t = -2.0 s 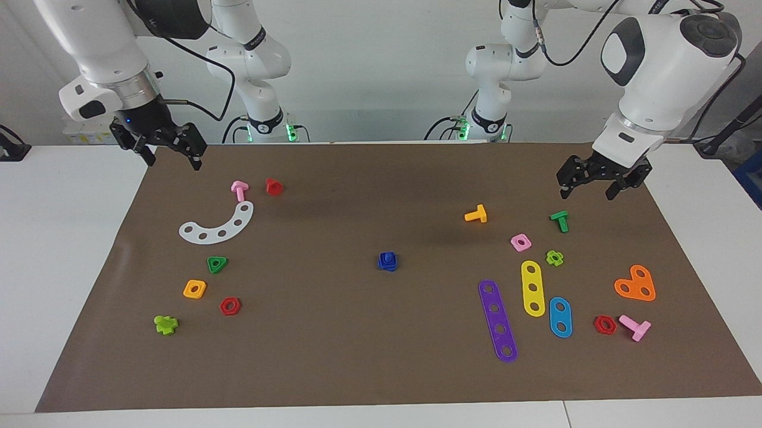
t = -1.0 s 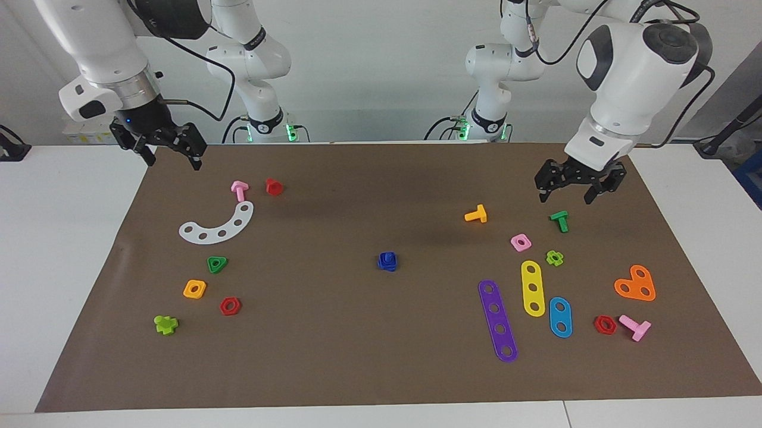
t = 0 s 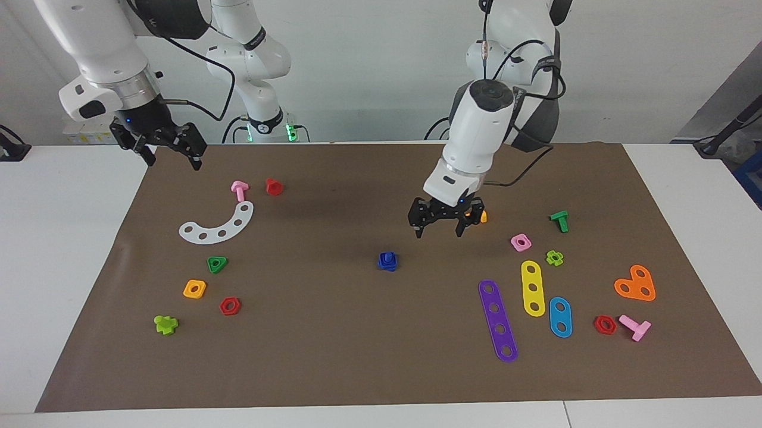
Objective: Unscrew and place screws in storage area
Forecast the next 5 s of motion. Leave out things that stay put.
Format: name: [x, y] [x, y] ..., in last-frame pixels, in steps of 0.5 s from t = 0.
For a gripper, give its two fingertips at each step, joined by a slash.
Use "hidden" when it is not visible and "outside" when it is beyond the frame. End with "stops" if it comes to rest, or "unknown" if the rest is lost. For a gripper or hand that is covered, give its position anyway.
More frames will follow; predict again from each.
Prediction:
blue square nut: [387, 259] [387, 259] [387, 259] [387, 259] [387, 259] [387, 259] [387, 259] [389, 258] [390, 256] [402, 257] [447, 268]
robot's left gripper: [421, 235]/[458, 234] [380, 256]/[413, 255] [377, 258]/[409, 258] [376, 261]/[407, 261] [375, 262]/[403, 262] [376, 262]/[401, 262] [377, 261]/[397, 262] [380, 261]/[395, 261] [381, 257]/[397, 257] [388, 258]/[405, 257] [442, 270]/[459, 268]

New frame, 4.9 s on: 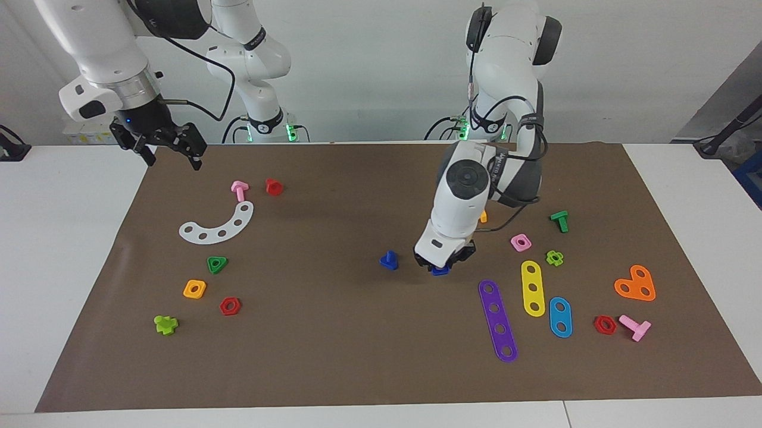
blue square nut: [439, 269] [484, 267] stops
blue triangular-head screw: [388, 260] [388, 260] [388, 260] [388, 260] [388, 260] [388, 260] [388, 260] [388, 260] [381, 262] [289, 267] [230, 270]
robot's left gripper: [431, 268]/[449, 266] [482, 266]/[499, 266] [480, 259]/[495, 259] [480, 257]/[505, 258] [508, 248]/[543, 248] [570, 221]/[608, 220] [578, 192]/[619, 193] [577, 195]/[617, 196] [582, 196]/[624, 195] stops
robot's right gripper: [153, 162]/[196, 167] [153, 162]/[196, 167] [153, 162]/[196, 167] [158, 165]/[201, 168] [249, 208]/[289, 209] [359, 239]/[393, 239] [377, 259]/[398, 258] [380, 259]/[398, 259] [385, 261]/[392, 260] [288, 264]/[296, 264] [222, 268]/[230, 268]

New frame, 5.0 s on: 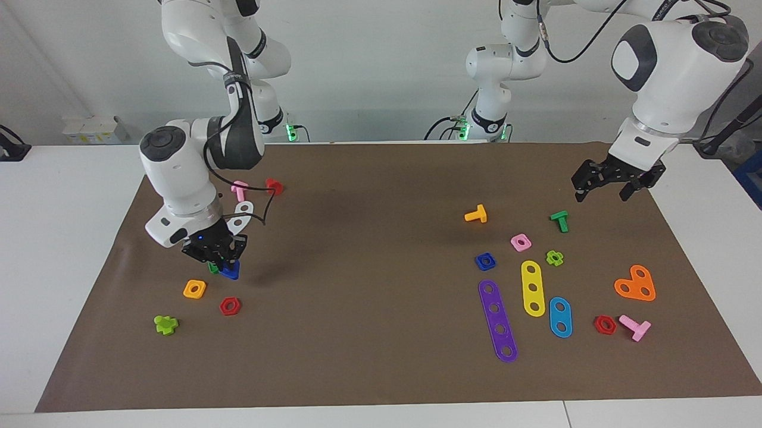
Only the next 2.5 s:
blue triangular-head screw: [230, 270] [239, 270] [246, 270] stops
robot's right gripper: [222, 268]/[230, 267] [237, 271]/[244, 271] [236, 269]/[247, 268] [192, 237]/[231, 237] [156, 172]/[197, 175] [148, 147]/[190, 150]

